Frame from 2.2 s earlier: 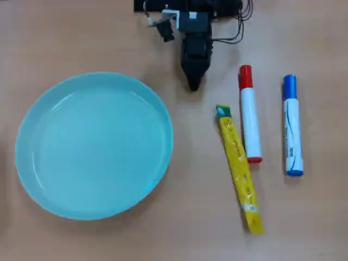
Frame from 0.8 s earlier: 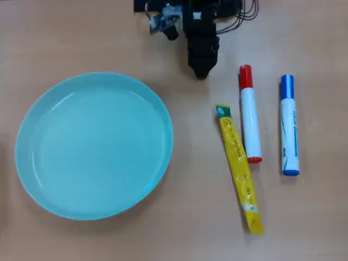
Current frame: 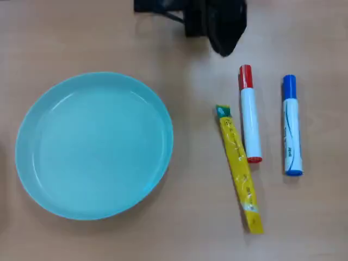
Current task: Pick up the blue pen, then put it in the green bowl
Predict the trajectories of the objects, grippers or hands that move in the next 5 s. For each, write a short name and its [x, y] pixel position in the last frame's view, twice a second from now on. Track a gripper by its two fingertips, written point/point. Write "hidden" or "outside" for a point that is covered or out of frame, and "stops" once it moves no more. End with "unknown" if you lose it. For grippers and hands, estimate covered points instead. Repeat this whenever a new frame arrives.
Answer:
white marker pen with blue cap: [292, 126] [291, 126] [292, 126] [292, 126] [292, 126] [292, 126] [292, 126] [292, 126] [292, 126] [300, 118] [313, 101]
gripper: [226, 62]/[225, 61] [254, 52]/[252, 51] [274, 80]/[271, 79] [305, 94]/[280, 93] [325, 97]/[288, 99] [328, 103]/[291, 105] [330, 106]/[294, 109] [316, 112]/[287, 113] [297, 117]/[286, 117] [303, 112]/[292, 112] [313, 87]/[309, 88]

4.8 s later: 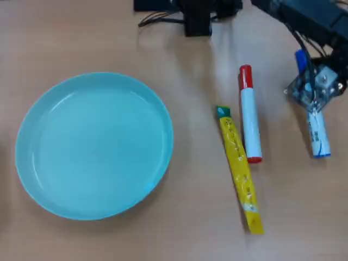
white marker pen with blue cap: [311, 104] [317, 95] [314, 87] [294, 72] [245, 49] [168, 41] [104, 56] [73, 98] [74, 106] [77, 112] [84, 118]
gripper: [318, 94]/[307, 96] [316, 84]/[312, 84] [330, 77]/[326, 76] [324, 66]/[321, 65] [280, 69]/[277, 67] [190, 73]/[190, 71] [104, 104]/[105, 103] [81, 125]/[83, 123] [85, 131]/[87, 129] [89, 136]/[91, 135] [92, 142]/[94, 140]

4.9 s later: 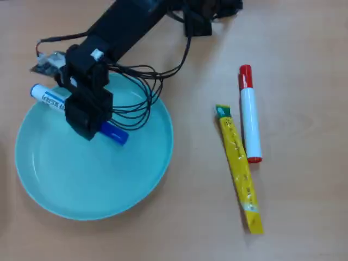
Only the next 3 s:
white marker pen with blue cap: [79, 114] [105, 132] [102, 151] [110, 139] [107, 145] stops
gripper: [89, 138]/[91, 137] [116, 155]/[117, 153] [111, 163]/[122, 150] [116, 164]/[131, 145] [157, 121]/[169, 104] [191, 93]/[197, 82] [199, 90]/[199, 89]

